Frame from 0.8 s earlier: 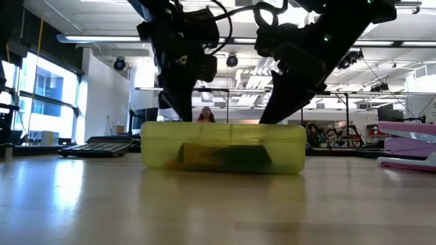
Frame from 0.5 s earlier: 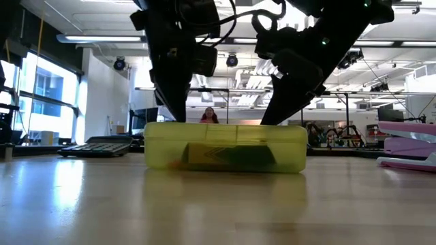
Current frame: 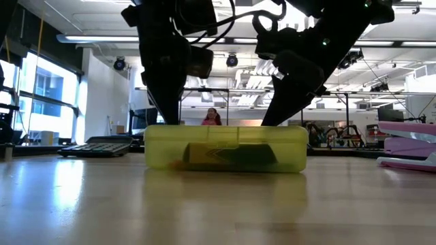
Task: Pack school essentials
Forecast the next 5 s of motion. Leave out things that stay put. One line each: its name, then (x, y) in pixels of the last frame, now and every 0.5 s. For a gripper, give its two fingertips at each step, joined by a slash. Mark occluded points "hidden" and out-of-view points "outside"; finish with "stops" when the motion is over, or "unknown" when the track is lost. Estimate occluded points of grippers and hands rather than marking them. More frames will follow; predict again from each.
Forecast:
robot's left gripper: (177, 130)/(177, 130) (176, 131)/(176, 131) (183, 101)/(183, 101) (179, 7)/(179, 7) outside (104, 25)/(104, 25) (104, 55)/(104, 55) (112, 68)/(112, 68) (111, 53)/(111, 53) (111, 59)/(111, 59) (111, 59)/(111, 59)
robot's right gripper: (265, 130)/(268, 129) (264, 130)/(268, 129) (268, 104)/(270, 105) (289, 19)/(289, 25) (332, 47)/(329, 52) (339, 37)/(334, 43) (335, 78)/(333, 82) (332, 70)/(332, 74) (328, 81)/(329, 85) stops

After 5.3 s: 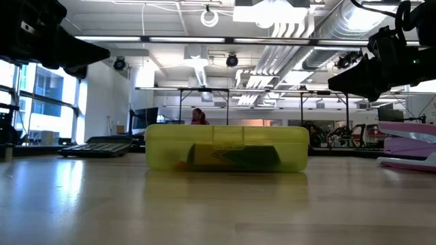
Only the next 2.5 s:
robot's left gripper: (111, 57)/(111, 57) (109, 37)/(109, 37) (107, 29)/(107, 29) stops

